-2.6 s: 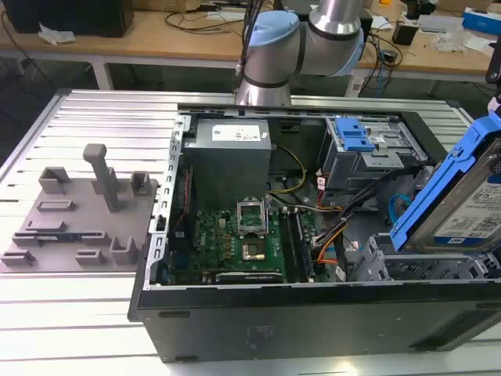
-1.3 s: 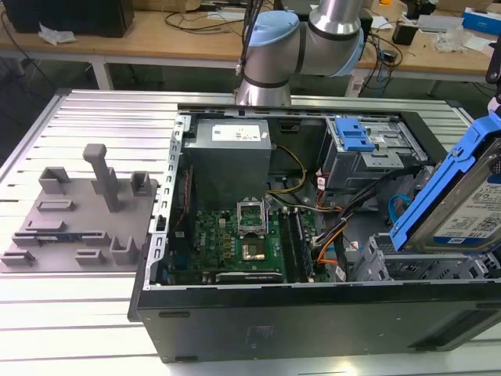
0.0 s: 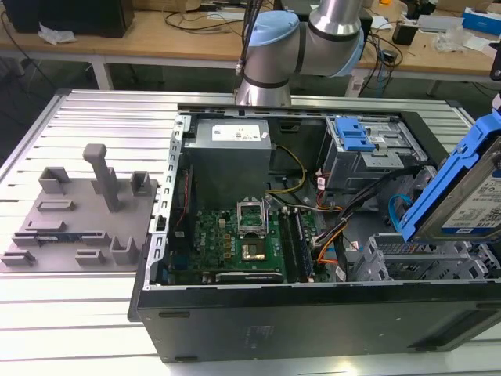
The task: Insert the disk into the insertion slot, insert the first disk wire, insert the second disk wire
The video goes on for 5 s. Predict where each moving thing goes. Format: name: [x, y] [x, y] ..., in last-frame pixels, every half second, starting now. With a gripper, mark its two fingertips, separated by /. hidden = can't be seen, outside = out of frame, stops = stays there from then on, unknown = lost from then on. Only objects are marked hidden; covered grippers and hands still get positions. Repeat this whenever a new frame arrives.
hard disk in blue caddy: [494, 183] [492, 182] [487, 179] [481, 175] [477, 176] [472, 178] [468, 179] [465, 181] [464, 183] [462, 185] [461, 187]
gripper: [490, 143]/outside [489, 143]/outside [483, 141]/[499, 163] [476, 138]/[492, 159] [469, 137]/[485, 157] [464, 139]/[479, 160] [461, 142]/[476, 163] [459, 146]/[474, 166] [457, 149]/[471, 169] [455, 152]/[469, 172] [454, 154]/[468, 174]

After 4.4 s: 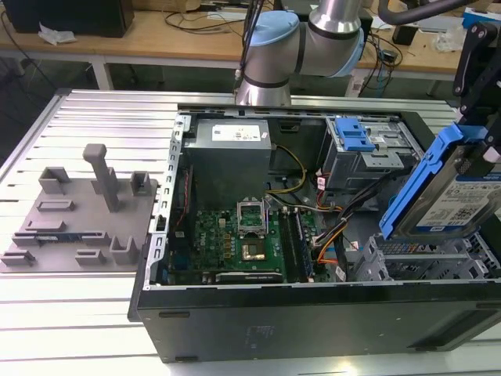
hard disk in blue caddy: [463, 185] [462, 187] [461, 189] [459, 191] [458, 194] [456, 198] [456, 199] [456, 201] [456, 200] [459, 195] [459, 195]
gripper: [455, 151]/[470, 172] [454, 153]/[468, 174] [453, 155]/[467, 176] [451, 158]/[465, 179] [451, 161]/[465, 182] [448, 165]/[462, 186] [446, 169]/[459, 190] [445, 171]/[458, 191] [446, 169]/[459, 190] [451, 163]/[465, 183] [452, 162]/[466, 183]

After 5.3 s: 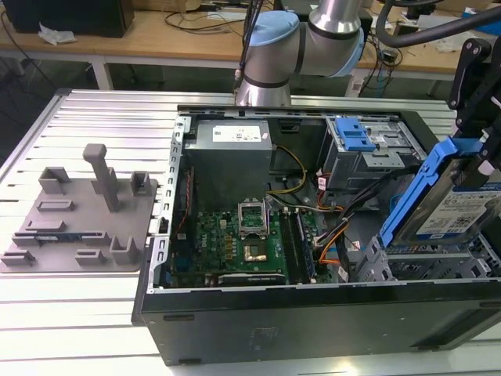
hard disk in blue caddy: [460, 194] [459, 196] [459, 197] [459, 199] [456, 203] [452, 209] [448, 214] [436, 229] [421, 248] [407, 266] [404, 269]
gripper: [452, 162]/[466, 183] [453, 162]/[467, 183] [455, 162]/[469, 183] [454, 164]/[468, 185] [448, 173]/[461, 193] [445, 177]/[458, 198] [442, 183]/[454, 203] [436, 192]/[448, 212] [432, 191]/[448, 221] stops

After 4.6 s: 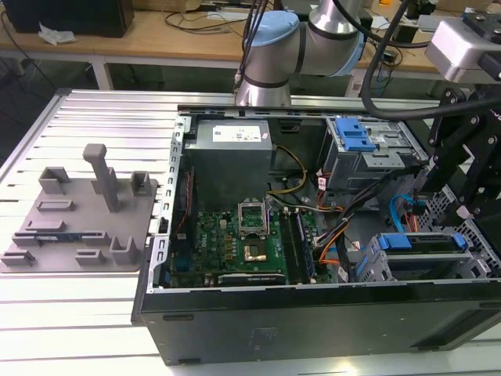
gripper: [431, 191]/[448, 222] [431, 191]/[448, 222] [431, 191]/[448, 222] [429, 189]/[447, 219] [435, 200]/[456, 228] [436, 204]/[456, 232] [428, 197]/[445, 223] [417, 181]/[433, 203] [410, 169]/[424, 188] [429, 171]/[445, 190] [432, 175]/[446, 193]

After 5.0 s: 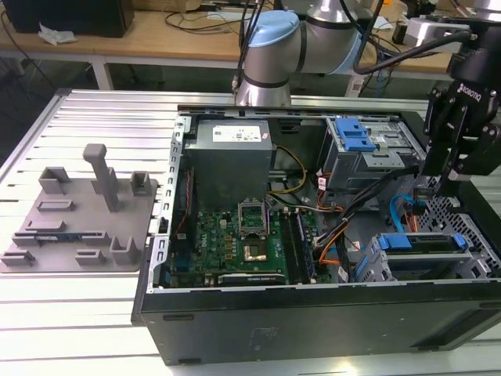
gripper: [432, 175]/[446, 193] [430, 174]/[444, 190] [431, 171]/[446, 183] [427, 173]/[442, 186] [426, 179]/[442, 191] [425, 183]/[440, 195] [425, 183]/[441, 195] [426, 185]/[442, 196] [424, 186]/[440, 197] stops

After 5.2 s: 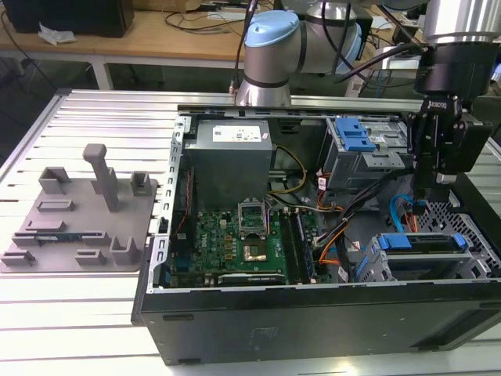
gripper: [423, 189]/[439, 200] [423, 189]/[435, 197] [422, 188]/[431, 194] [422, 190]/[429, 194] [424, 192]/[427, 193] [424, 192]/[427, 194] [424, 191]/[427, 193] [426, 194]/[429, 196] [427, 195]/[429, 197] [423, 190]/[425, 193] [427, 196]/[429, 199]

